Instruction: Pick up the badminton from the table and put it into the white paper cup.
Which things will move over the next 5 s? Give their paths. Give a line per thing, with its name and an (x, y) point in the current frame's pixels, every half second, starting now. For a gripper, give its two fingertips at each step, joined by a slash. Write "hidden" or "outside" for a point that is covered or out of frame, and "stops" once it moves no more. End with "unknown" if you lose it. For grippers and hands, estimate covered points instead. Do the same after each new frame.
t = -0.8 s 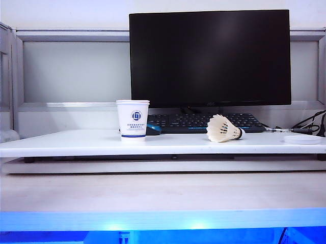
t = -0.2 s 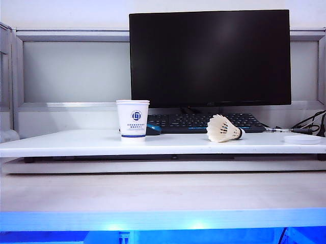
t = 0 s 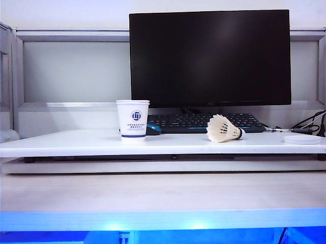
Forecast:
white feather shuttlecock: (225, 129) (225, 129) (225, 129) (225, 129) (225, 129) (225, 129) (225, 129) (225, 129) (218, 128) (211, 128) (208, 120)
robot's right gripper: outside outside outside outside (321, 16)/outside (228, 65)/(268, 79) (207, 105)/(243, 112) (206, 124)/(242, 128) (222, 133)/(230, 134) (225, 129)/(227, 129) (220, 112)/(221, 112)

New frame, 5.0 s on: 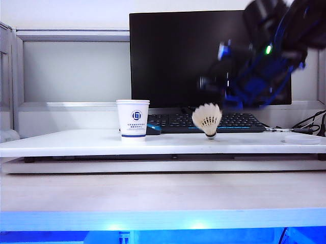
white feather shuttlecock: (207, 120) (218, 127) (220, 130) (218, 130) (199, 121) (154, 75) (137, 100) (135, 113) stops
robot's right gripper: (220, 110)/(221, 110) (210, 84)/(211, 84) (204, 91)/(232, 97) (214, 104)/(243, 112) (222, 131)/(223, 131) (162, 50)/(163, 51) (147, 66)/(155, 72) (178, 42)/(183, 45) (260, 13)/(262, 13) outside outside

